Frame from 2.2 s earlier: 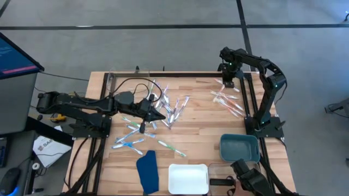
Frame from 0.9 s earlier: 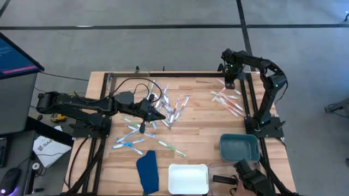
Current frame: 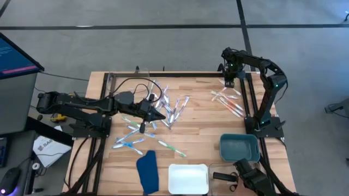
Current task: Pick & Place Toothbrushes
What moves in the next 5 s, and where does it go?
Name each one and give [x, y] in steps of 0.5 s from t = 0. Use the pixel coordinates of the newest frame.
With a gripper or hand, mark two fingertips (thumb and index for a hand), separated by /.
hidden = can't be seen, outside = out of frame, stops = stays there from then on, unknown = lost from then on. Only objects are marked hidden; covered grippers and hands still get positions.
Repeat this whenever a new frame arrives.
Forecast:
hand on the right: [238, 180]/[232, 188] [237, 179]/[231, 189] [235, 178]/[230, 189] [238, 180]/[232, 190] [243, 186]/[237, 194] outside outside outside outside outside outside
robot's right gripper: [226, 82]/[226, 82] [227, 88]/[227, 88] [225, 84]/[225, 84] [226, 80]/[226, 80] [225, 69]/[225, 69] [212, 76]/[212, 76] [203, 80]/[203, 80] [196, 72]/[196, 72] [212, 101]/[212, 101] [217, 120]/[217, 120] [229, 133]/[229, 133]

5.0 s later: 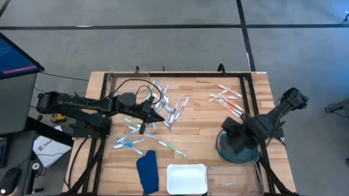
teal plastic tub: [239, 147] [239, 147] [239, 147] [239, 147] [239, 147] [237, 147] [227, 145] [211, 146] [200, 147] [198, 146] [195, 145]
robot's left gripper: [165, 120]/[165, 120] [165, 120]/[165, 120] [164, 124]/[164, 124] [162, 133]/[162, 133] [161, 137]/[161, 137] stops
robot's right gripper: [229, 132]/[229, 132] [234, 148]/[234, 148] [231, 142]/[231, 142] [222, 138]/[222, 138] [226, 146]/[226, 146] [223, 145]/[223, 145] [208, 142]/[208, 142] [195, 140]/[195, 140] [183, 143]/[183, 143] [182, 142]/[182, 142] [178, 137]/[178, 137]

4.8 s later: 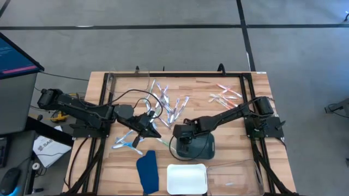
clear plastic tray: [234, 179] [234, 179] [234, 179] [234, 179] [234, 179] [234, 179] [234, 179] [234, 179] [234, 179] [233, 173] [232, 167]
robot's right gripper: [179, 139]/[179, 139] [188, 137]/[188, 137] [207, 138]/[207, 138] [234, 163]/[234, 163] [234, 166]/[234, 164] [231, 168]/[231, 163] [231, 167]/[232, 162] [230, 165]/[230, 161] [230, 164]/[230, 160] [231, 159]/[232, 155] [231, 154]/[232, 151]

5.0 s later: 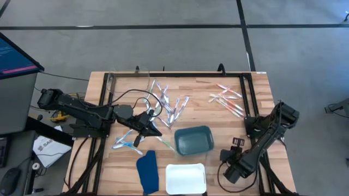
teal plastic tub: [194, 140] [194, 137] [194, 135] stops
clear plastic tray: [232, 167] [231, 160] [230, 156] stops
robot's left gripper: [162, 135]/[162, 136] [162, 135]/[162, 136] [162, 135]/[162, 136] [162, 135]/[162, 136] [162, 135]/[162, 136] [171, 137]/[171, 137] [186, 141]/[186, 141] [182, 136]/[182, 136] [181, 138]/[181, 138] [178, 135]/[178, 135] [180, 132]/[180, 132]
robot's right gripper: [231, 154]/[232, 151] [231, 147]/[231, 144] [230, 143]/[231, 139] [232, 140]/[232, 137] [232, 141]/[233, 137] [223, 136]/[224, 133] [213, 112]/[213, 112] stops

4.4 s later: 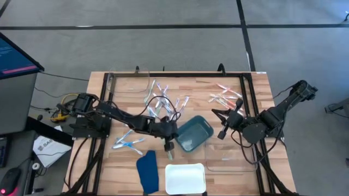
teal plastic tub: [194, 133] [193, 134] [193, 134] [188, 135] [182, 136] [179, 136] stops
robot's left gripper: [178, 136]/[178, 136] [177, 133]/[177, 133] [183, 134]/[183, 134] [176, 138]/[176, 138] [167, 135]/[167, 135] [180, 125]/[180, 125] [173, 126]/[173, 126] [172, 126]/[172, 127] [171, 124]/[171, 124] [170, 126]/[170, 126] [170, 128]/[170, 128]
robot's right gripper: [212, 110]/[212, 110] [212, 110]/[212, 110] [212, 110]/[212, 110] [212, 111]/[212, 111] [212, 111]/[212, 111] [213, 110]/[213, 110] [222, 80]/[222, 80] [233, 66]/[233, 66] [231, 76]/[231, 76] [231, 83]/[231, 83] [233, 86]/[233, 86]

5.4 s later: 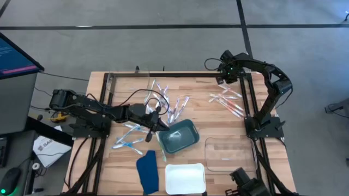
orange toothbrush: [230, 90] [230, 92] [231, 93] [231, 99] [224, 107] [218, 112] [215, 113] [212, 115] stops
orange toothbrush: [219, 95] [219, 95] [219, 96] [218, 99] [216, 108] [212, 115] [210, 118] [207, 122] stops
orange toothbrush: [224, 96] [223, 97] [223, 97] [223, 101] [221, 112] [218, 119] [215, 122] [211, 125] stops
orange toothbrush: [232, 103] [232, 103] [232, 103] [231, 106] [228, 114] [226, 120] [225, 123] [224, 126] stops
orange toothbrush: [232, 107] [232, 107] [232, 107] [231, 109] [229, 117] [228, 122] [228, 125] [227, 128] stops
orange toothbrush: [228, 108] [228, 108] [228, 108] [227, 111] [227, 119] [227, 126] [227, 129] [227, 132] stops
robot's left gripper: [169, 130]/[169, 130] [169, 133]/[169, 133] [167, 139]/[167, 139] [166, 141]/[166, 141] [165, 145]/[165, 145] [165, 145]/[165, 145] [165, 145]/[165, 145] [166, 143]/[166, 143] [166, 142]/[166, 142] [165, 144]/[165, 144] [163, 151]/[163, 151]
robot's right gripper: [227, 84]/[227, 84] [223, 82]/[223, 82] [218, 87]/[218, 87] [222, 96]/[222, 96] [220, 111]/[220, 111] [214, 124]/[214, 124] [200, 119]/[200, 119] [203, 104]/[203, 104] [218, 129]/[218, 129] [229, 134]/[229, 134] [228, 142]/[228, 142]

